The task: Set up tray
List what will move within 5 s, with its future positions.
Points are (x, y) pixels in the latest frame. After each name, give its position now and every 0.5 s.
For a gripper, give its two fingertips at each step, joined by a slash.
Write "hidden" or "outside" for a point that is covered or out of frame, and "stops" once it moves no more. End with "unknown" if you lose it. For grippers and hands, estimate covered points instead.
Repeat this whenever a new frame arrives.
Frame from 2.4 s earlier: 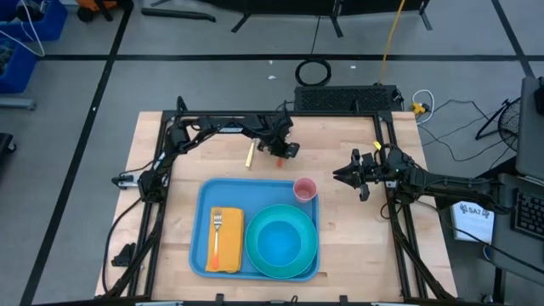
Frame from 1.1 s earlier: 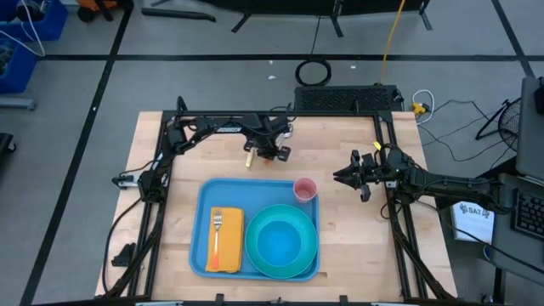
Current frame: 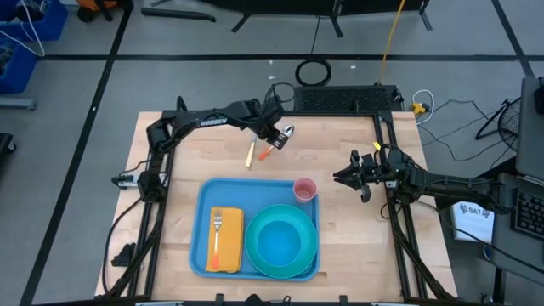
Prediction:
robot's left gripper: (274, 136)/(277, 138) (269, 138)/(276, 144) (269, 141)/(276, 146) (271, 146)/(276, 151) (271, 146)/(271, 146) (271, 147)/(275, 150) (262, 157)/(266, 160) (263, 156)/(267, 159) (263, 150)/(267, 153) (264, 153)/(268, 156) (264, 155)/(269, 158)

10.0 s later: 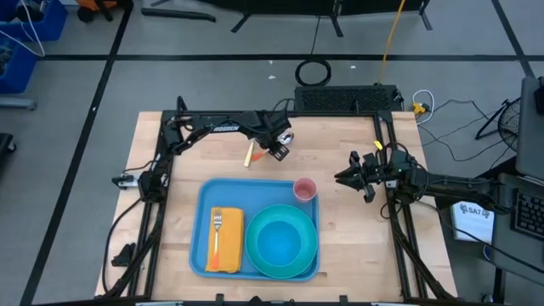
robot's left gripper: (271, 144)/(277, 149) (271, 145)/(276, 149) (271, 146)/(276, 150) (271, 147)/(273, 148) (304, 135)/(304, 136) (264, 147)/(264, 147) (255, 159)/(255, 159) stops
robot's right gripper: (336, 180)/(335, 177) (336, 180)/(335, 177) (336, 180)/(335, 177) (336, 177)/(335, 174) (329, 144)/(330, 142) (313, 127)/(315, 125) (295, 133)/(297, 132) (293, 135)/(297, 133) (291, 135)/(295, 132) (284, 139)/(288, 137) (282, 135)/(282, 134)

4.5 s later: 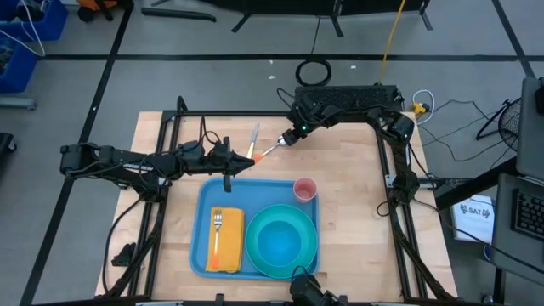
orange-handled spoon: (272, 149) (266, 150) (261, 158) (255, 206) (241, 225) (230, 240) (226, 240) stops
robot's left gripper: (255, 160)/(255, 162) (255, 161)/(255, 163) (255, 161)/(255, 163) (249, 161)/(249, 163) (243, 156)/(243, 158) stops
robot's right gripper: (284, 139)/(288, 137) (282, 135)/(282, 134) (274, 130)/(274, 129) (264, 185)/(264, 185) (244, 208)/(244, 208) (233, 213)/(233, 213) (231, 211)/(231, 211) (230, 211)/(229, 209) (228, 217)/(227, 212) (226, 214)/(225, 207) (232, 203)/(231, 195)

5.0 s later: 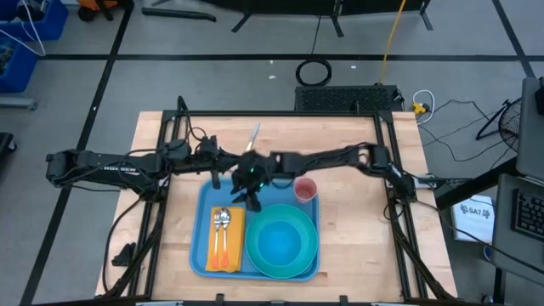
cream-handled knife: (251, 144) (251, 144) (251, 144) (251, 144) (251, 144) (250, 143) (250, 140) (251, 136) (247, 167) (243, 205) (240, 230)
robot's left gripper: (243, 157)/(243, 158) (239, 152)/(240, 152) (243, 150)/(244, 151) (246, 156)/(248, 156) (240, 152)/(248, 155) (241, 156)/(249, 158) (239, 161)/(242, 162) (238, 156)/(241, 158) (238, 175)/(241, 177) (241, 229)/(244, 230) (236, 251)/(240, 251)
robot's right gripper: (232, 203)/(231, 195) (271, 164)/(271, 155) (305, 154)/(307, 145) (313, 154)/(314, 145) stops

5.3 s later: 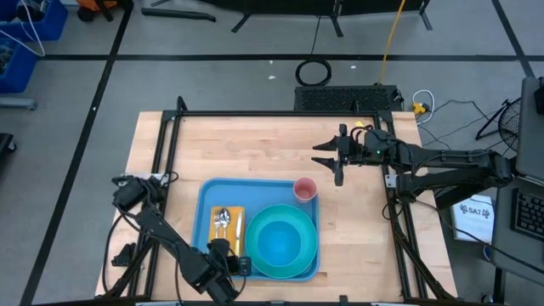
robot's left gripper: (235, 262)/(239, 262) (230, 261)/(234, 261) (231, 259)/(235, 259) (227, 258)/(239, 259) (227, 203)/(237, 217) (201, 159)/(211, 167) (211, 157)/(215, 167) stops
robot's right gripper: (312, 157)/(313, 148) (312, 157)/(313, 148) (312, 157)/(313, 148) (312, 157)/(313, 148) (346, 156)/(345, 146) (377, 149)/(378, 140) (382, 155)/(382, 146) (381, 170)/(379, 160) (360, 169)/(359, 160) (348, 165)/(349, 156) (339, 179)/(339, 171)

